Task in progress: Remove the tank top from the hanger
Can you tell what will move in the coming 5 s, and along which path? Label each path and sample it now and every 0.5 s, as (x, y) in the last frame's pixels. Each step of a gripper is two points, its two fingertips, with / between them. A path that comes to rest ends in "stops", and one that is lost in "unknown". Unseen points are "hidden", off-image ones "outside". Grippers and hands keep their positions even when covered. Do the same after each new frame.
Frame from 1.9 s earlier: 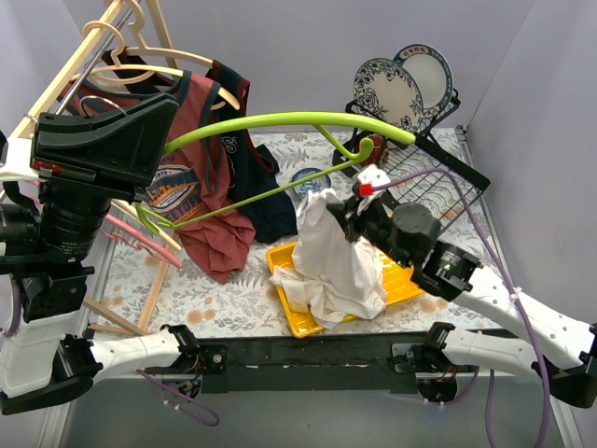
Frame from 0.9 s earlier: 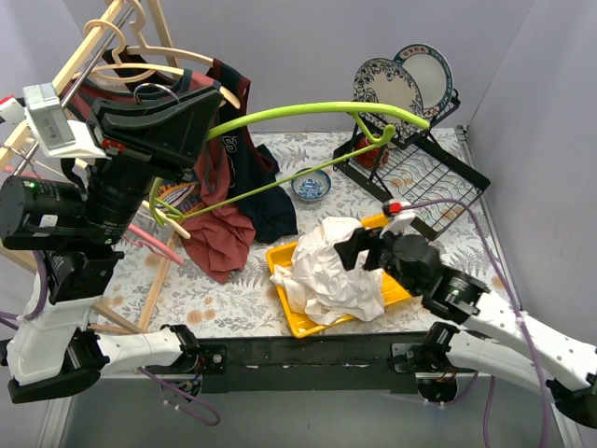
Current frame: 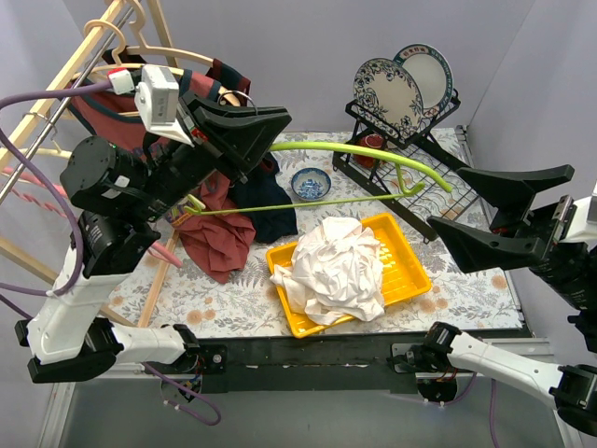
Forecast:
green hanger: (312, 170) (325, 171) (327, 171) (321, 178) (316, 170) (280, 155) (198, 152) (142, 125) (128, 120) (115, 123) (110, 129)
robot's left gripper: (288, 109)/(289, 110) (307, 106)/(308, 107) (339, 118)/(340, 119) (343, 127)/(344, 128) (333, 107)/(355, 141) (257, 73)/(286, 115) (90, 92)/(84, 157) (145, 92)/(151, 147) (159, 91)/(170, 144) (162, 93)/(176, 145) (168, 72)/(203, 98)
robot's right gripper: (427, 213)/(454, 167) (472, 232)/(494, 176) (444, 215)/(472, 164) (397, 201)/(404, 191) (398, 204)/(402, 199) (349, 176)/(352, 171) (259, 156)/(261, 152) (215, 133)/(217, 129) (194, 133)/(196, 129) (181, 133)/(183, 129) (195, 179)/(209, 152)

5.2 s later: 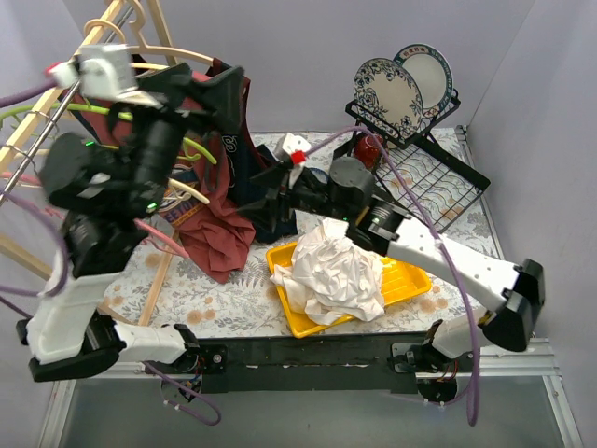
red tank top: (179, 173) (179, 171) (179, 173) (179, 173) (179, 173) (179, 173) (179, 173) (175, 167) (167, 158) stops
beige hanger: (143, 81) (146, 75) (145, 76) (143, 81) (143, 81) (143, 81) (143, 80) (138, 76) (128, 70) (130, 70) (138, 73)
robot's left gripper: (192, 63)/(242, 64) (211, 65)/(259, 50) (160, 78)/(190, 52) (166, 88)/(189, 62) (160, 77)/(175, 54) (164, 67)/(175, 49) (175, 70)/(181, 59) (181, 64)/(181, 63) (182, 66)/(183, 64) (189, 69)/(190, 68) (194, 72)/(195, 71)
robot's right gripper: (236, 210)/(250, 181) (277, 226)/(292, 194) (282, 238)/(296, 208) (285, 241)/(297, 212) (287, 244)/(299, 214) (288, 246)/(300, 215) (288, 245)/(300, 215) (290, 245)/(302, 214) (290, 245)/(302, 214) (271, 192)/(291, 162) (222, 148)/(244, 125)

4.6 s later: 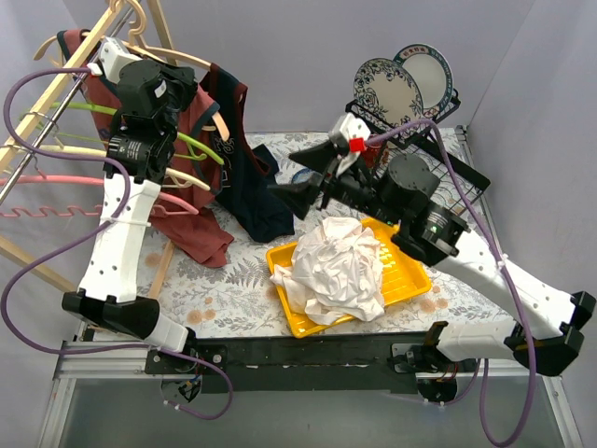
red tank top: (167, 156) (170, 158) (173, 160) (176, 163) (180, 165) (181, 165) (185, 169) (189, 174) (208, 180) (225, 187) (229, 188)
beige hanger: (131, 70) (139, 73) (142, 77) (145, 80) (150, 80) (154, 79) (160, 90) (167, 103) (197, 110) (219, 126) (224, 126)
robot's left gripper: (189, 69)/(190, 68) (195, 72)/(195, 71) (196, 75)/(196, 74) (195, 76)/(196, 74) (164, 75)/(183, 50) (147, 73)/(177, 51) (102, 73)/(136, 49) (98, 73)/(136, 52) (158, 74)/(195, 66) (204, 85)/(230, 91) (218, 89)/(230, 93)
robot's right gripper: (267, 185)/(288, 155) (219, 146)/(241, 124) (198, 132)/(217, 114) (197, 127)/(204, 121) (196, 119)/(203, 112) (202, 113)/(209, 106) (212, 117)/(218, 110) (220, 141)/(226, 134) (259, 145)/(265, 138) (282, 168)/(288, 160) (282, 172)/(287, 163)

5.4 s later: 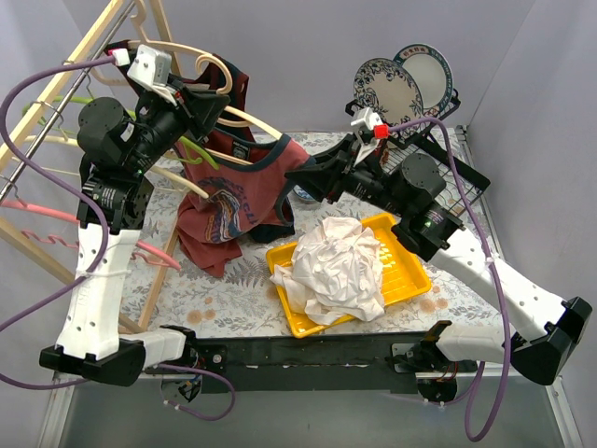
green hanger: (118, 128) (118, 132) (118, 126) (118, 128) (118, 131) (116, 133) (114, 135) (112, 137) (110, 137) (113, 137) (116, 137)
red tank top: (232, 189) (234, 187) (233, 179) (233, 177) (233, 174) (232, 173) (231, 172) (230, 170) (239, 169) (246, 185) (246, 196)
beige hanger: (228, 127) (229, 127) (224, 112) (223, 110) (222, 108) (220, 106) (217, 105) (214, 104) (212, 100) (230, 98) (243, 99)
robot's left gripper: (227, 94)/(227, 94) (224, 92)/(225, 92) (211, 76)/(212, 76) (210, 75)/(211, 75) (211, 76)/(212, 76) (205, 74)/(206, 74) (204, 74)/(205, 74) (201, 75)/(202, 75) (188, 71)/(189, 71) (192, 64)/(194, 64) (197, 64)/(198, 64)
robot's right gripper: (284, 172)/(289, 164) (298, 171)/(315, 155) (312, 158)/(328, 150) (292, 142)/(307, 134) (282, 129)/(298, 122) (287, 124)/(306, 119) (283, 112)/(300, 108) (291, 106)/(291, 106) (331, 102)/(331, 102) (336, 136)/(336, 136) (321, 145)/(321, 145)

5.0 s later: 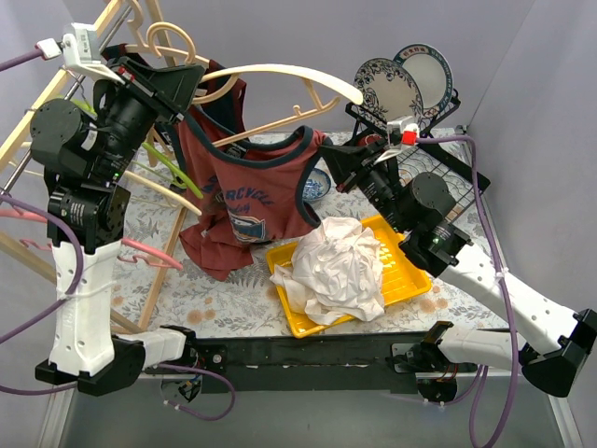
red tank top: (245, 195) (253, 219) (253, 209) (338, 178) (380, 185) (355, 220) (348, 242) (342, 261) stops
beige hanger: (243, 99) (252, 107) (260, 124) (256, 142) (251, 145) (243, 137) (230, 128) (219, 120) (215, 122) stops
robot's left gripper: (197, 63)/(198, 63) (201, 62)/(201, 62) (200, 77)/(200, 77) (186, 85)/(187, 86) (177, 89)/(177, 89) (167, 80)/(167, 80) (157, 78)/(158, 79) (154, 74)/(155, 75) (147, 78)/(148, 79) (143, 79)/(144, 79) (138, 82)/(139, 83)
robot's right gripper: (321, 145)/(321, 145) (308, 157)/(308, 157) (295, 128)/(295, 128) (404, 12)/(404, 12) outside (360, 165)/(360, 165) (357, 273)/(357, 273) (360, 261)/(378, 265) (340, 228)/(373, 222) (316, 234)/(345, 218) (317, 234)/(335, 220)

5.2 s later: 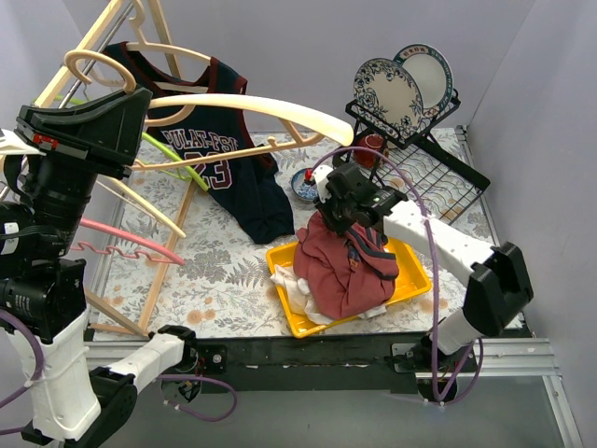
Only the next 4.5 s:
beige hanger: (211, 125) (214, 117) (219, 108) (220, 114) (220, 122) (220, 128) (219, 133) (233, 117) (251, 93) (233, 77)
robot's left gripper: (141, 82)/(142, 83) (144, 83)/(145, 84) (172, 68)/(173, 68) (178, 83)/(179, 83) (193, 86)/(194, 86) (198, 91)/(199, 92) (199, 96)/(200, 97) (180, 98)/(207, 112) (116, 99)/(149, 132) (110, 103)/(141, 133)
robot's right gripper: (326, 226)/(329, 223) (347, 270)/(350, 268) (339, 262)/(362, 257) (348, 220)/(379, 210) (350, 200)/(371, 162) (308, 161)/(323, 132) (308, 157)/(313, 144) (323, 163)/(328, 149) (352, 141)/(360, 126) (302, 117)/(310, 105)

